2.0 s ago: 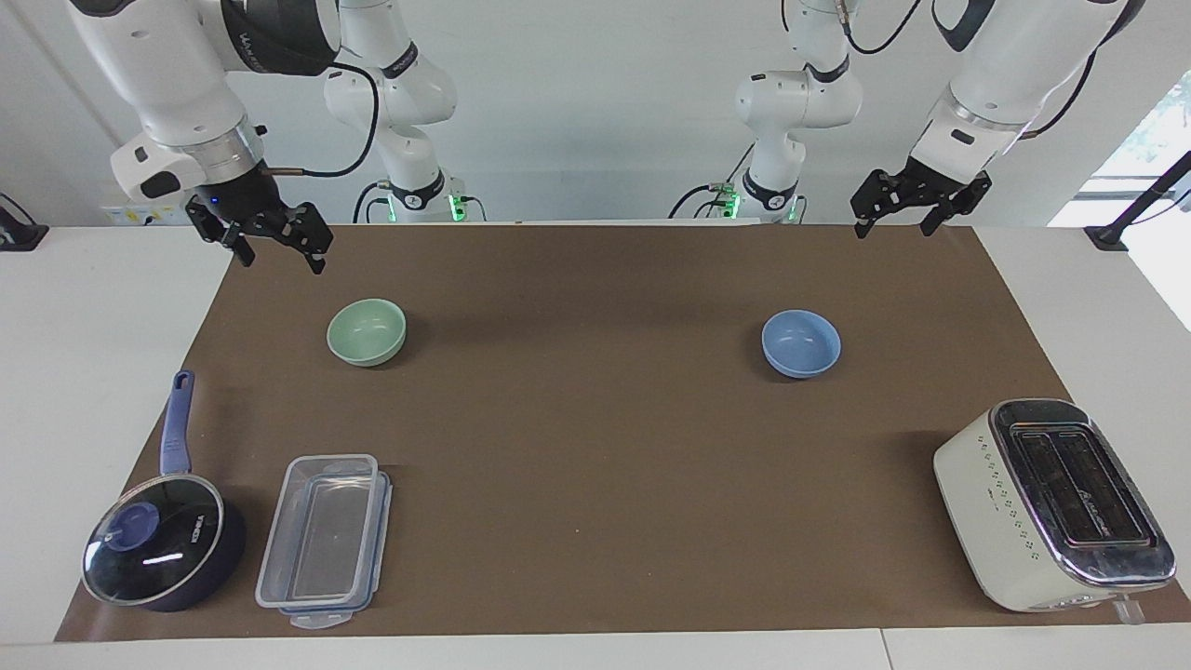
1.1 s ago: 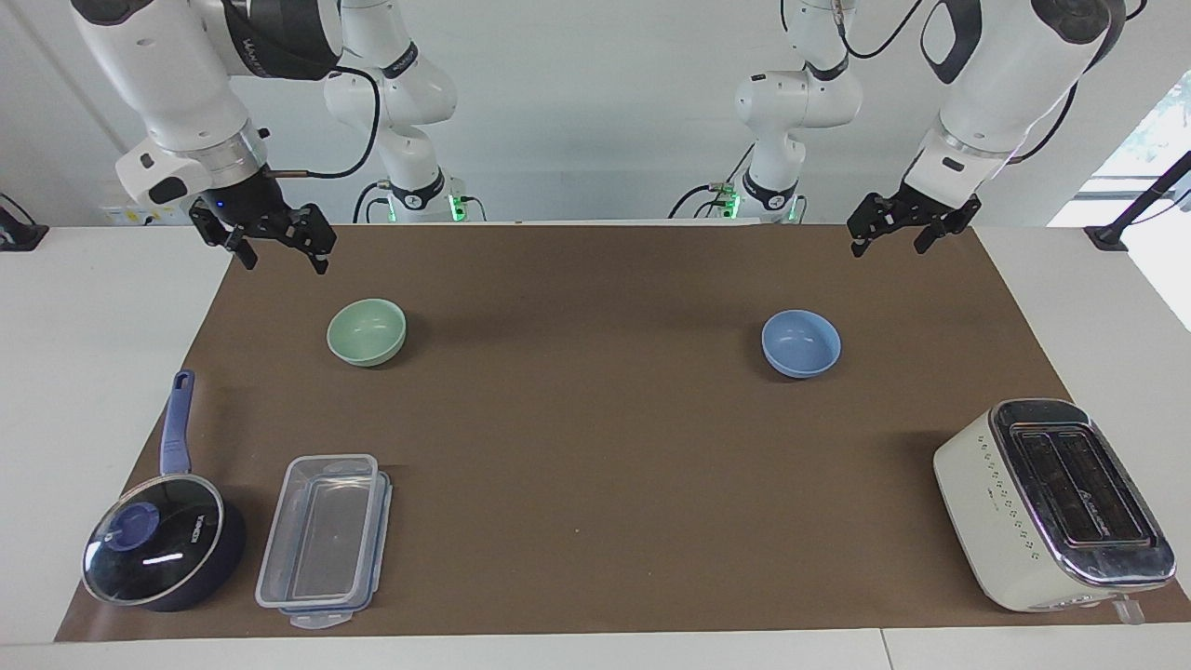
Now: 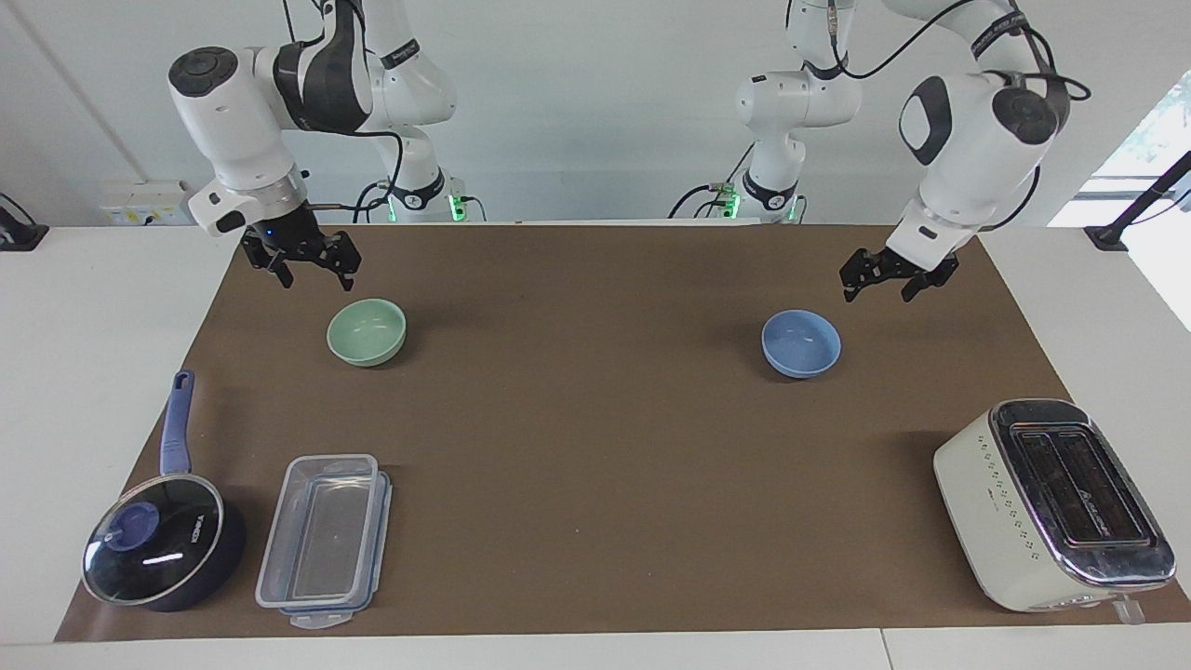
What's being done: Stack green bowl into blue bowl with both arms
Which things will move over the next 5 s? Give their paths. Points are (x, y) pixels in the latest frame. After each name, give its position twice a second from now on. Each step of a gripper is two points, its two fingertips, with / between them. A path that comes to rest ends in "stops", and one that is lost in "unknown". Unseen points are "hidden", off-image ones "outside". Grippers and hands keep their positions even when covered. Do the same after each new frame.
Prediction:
green bowl: (367, 331) (367, 331) (367, 331) (367, 331) (368, 330) (364, 317) (359, 300) (448, 308) (542, 323) (586, 326) (590, 321)
blue bowl: (800, 344) (800, 344) (799, 343) (789, 338) (717, 331) (592, 330) stops
robot's left gripper: (850, 297)/(903, 296) (824, 340)/(869, 343) (809, 337)/(845, 341) (827, 342)/(829, 343) (737, 329)/(739, 329) (626, 329)/(627, 329) (622, 331)/(628, 331) (652, 300)/(701, 298) (843, 263)/(897, 261) (857, 236)/(916, 233) (869, 244)/(929, 243)
robot's right gripper: (292, 285)/(347, 288) (300, 301)/(352, 302) (303, 314)/(352, 313) (315, 323)/(356, 321) (336, 325)/(339, 325) (325, 318)/(327, 318) (318, 299)/(320, 299) (403, 305)/(405, 305) (510, 325)/(512, 325) (544, 320)/(546, 320) (554, 316)/(556, 316)

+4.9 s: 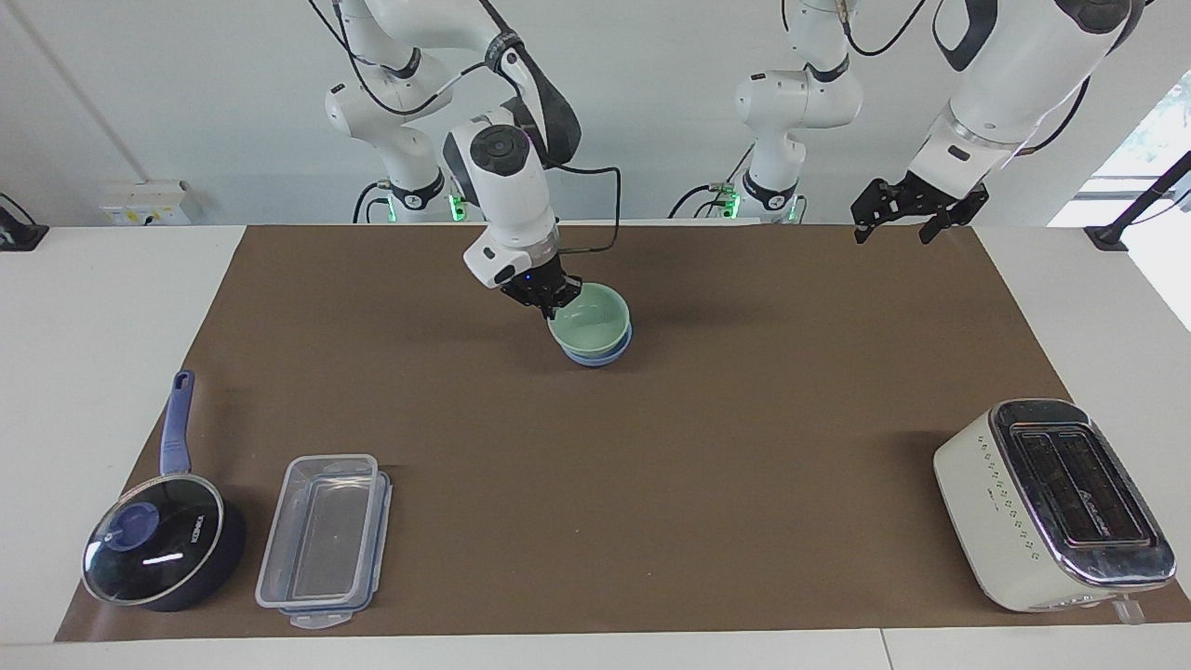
robot's right gripper: (551, 316)/(553, 316) (553, 322)/(555, 322) (552, 323)/(554, 323) (554, 323)/(556, 323) (559, 319)/(561, 319) (556, 322)/(559, 322) (542, 320)/(572, 318) (411, 303)/(466, 302) (295, 289)/(358, 295) (259, 263)/(325, 273) (243, 262)/(307, 272)

